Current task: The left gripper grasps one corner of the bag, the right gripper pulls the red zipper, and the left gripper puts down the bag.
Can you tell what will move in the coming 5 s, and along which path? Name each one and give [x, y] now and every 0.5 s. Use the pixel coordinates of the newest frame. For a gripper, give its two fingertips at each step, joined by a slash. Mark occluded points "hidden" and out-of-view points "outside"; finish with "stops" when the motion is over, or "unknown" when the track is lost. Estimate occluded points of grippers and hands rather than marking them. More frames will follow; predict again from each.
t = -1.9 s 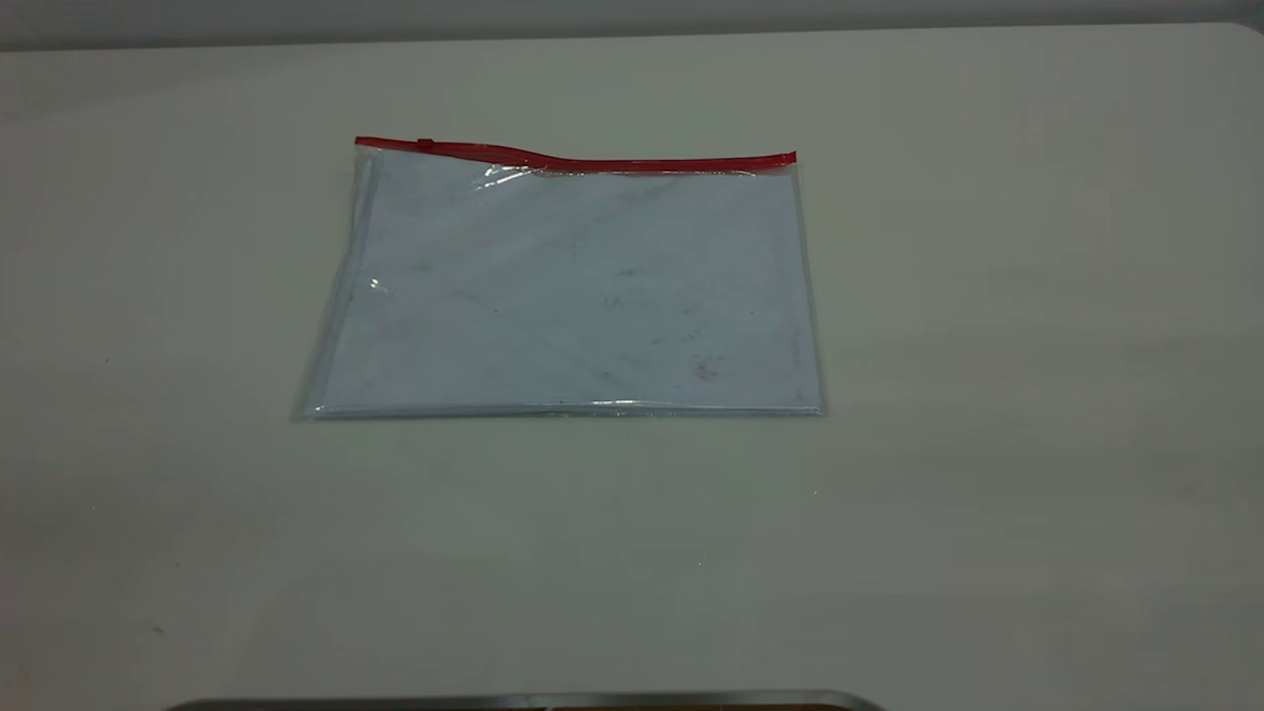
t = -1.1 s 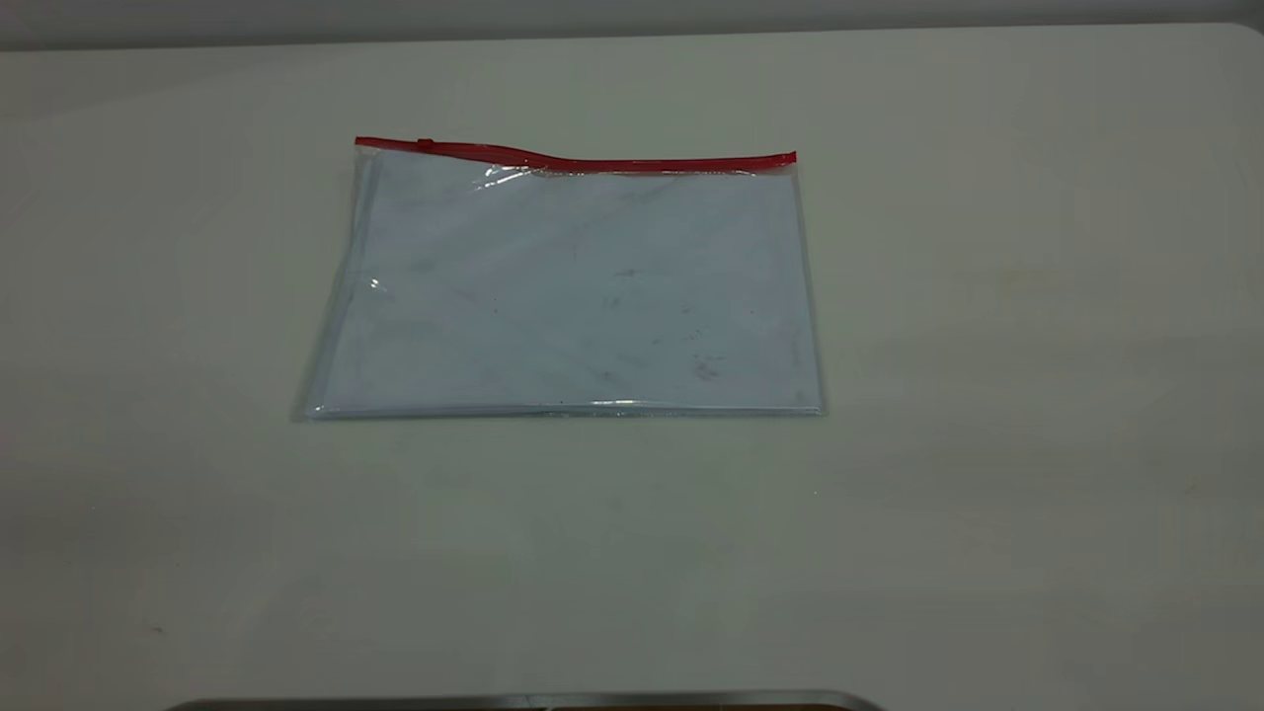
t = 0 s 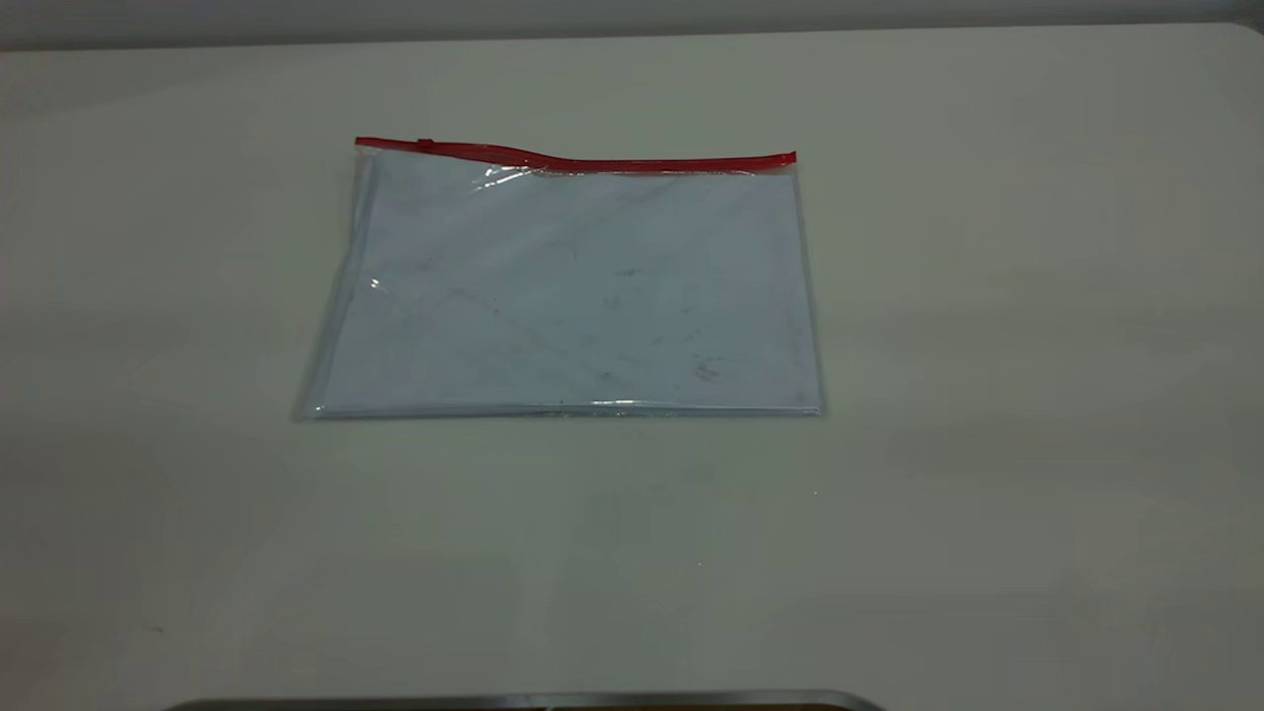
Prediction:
clear plastic bag with red zipper: [573, 284] [573, 284] [573, 284] [573, 284] [573, 284] [573, 283] [565, 274] [571, 269] [598, 274] [637, 338] [654, 369]
robot's left gripper: outside outside outside [74, 102]/[148, 100] [318, 140]/[359, 128] [361, 195]/[395, 185] [396, 193]/[412, 186] [417, 142]/[419, 141] [441, 141]/[442, 142] [499, 213]/[499, 215] [519, 219]/[518, 222]
robot's right gripper: outside outside outside [785, 26]/[845, 26] [784, 28]/[844, 28] [779, 30]/[839, 32] [781, 27]/[842, 29] outside [596, 43]/[627, 29] [520, 111]/[545, 91] [524, 149]/[546, 128]

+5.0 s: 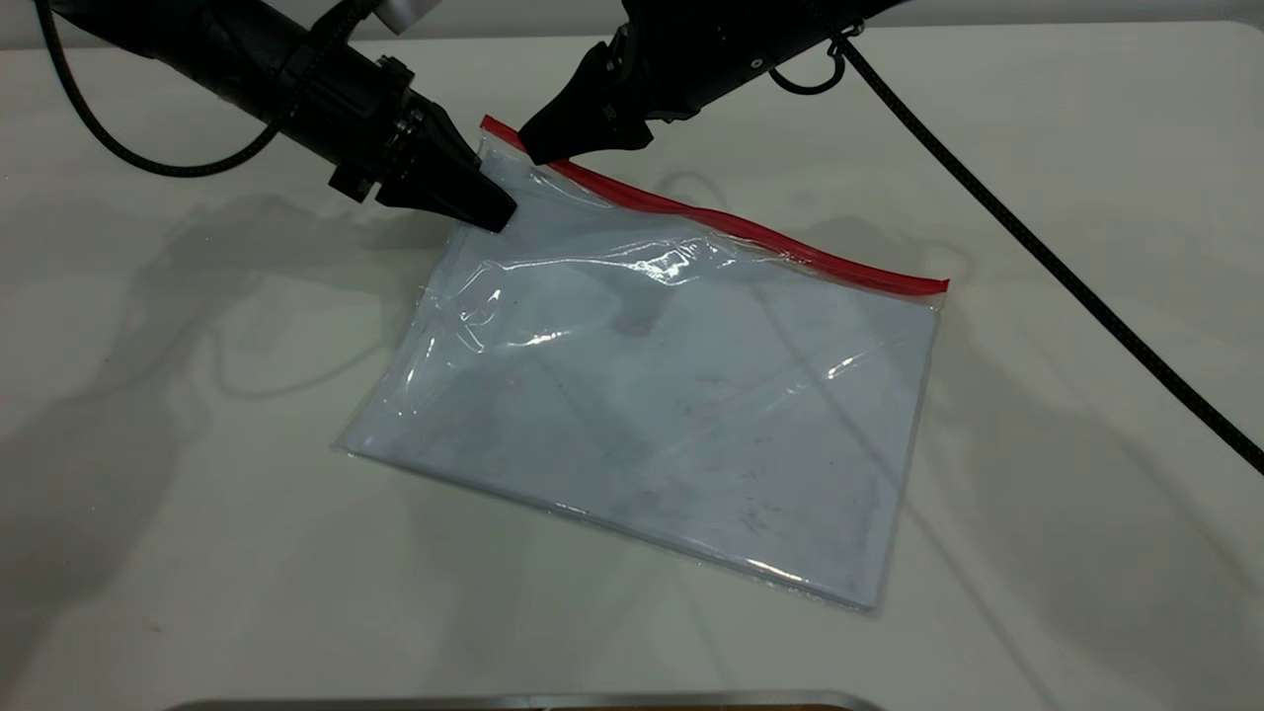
clear plastic bag with red zipper: [654, 369] [654, 371] [654, 371] [638, 349] [612, 316] [589, 274] [586, 241] [583, 232] [577, 238] [602, 298] [621, 337]
robot's left gripper: [519, 219]/[518, 222] [519, 220]/[518, 223] [519, 220]/[518, 223] [525, 208]/[524, 211] [486, 127]/[486, 130] [488, 74]/[489, 76] [485, 51]/[485, 52] [485, 45]/[485, 47] [485, 49]/[486, 50] [502, 147]/[506, 146] outside
robot's right gripper: [523, 148]/[546, 128] [533, 170]/[556, 150] [532, 155]/[541, 147] [537, 152]/[538, 150] [568, 132]/[570, 130] [644, 127]/[645, 126] [765, 159]/[767, 158] [854, 217]/[856, 216] [861, 224]/[864, 221] outside outside

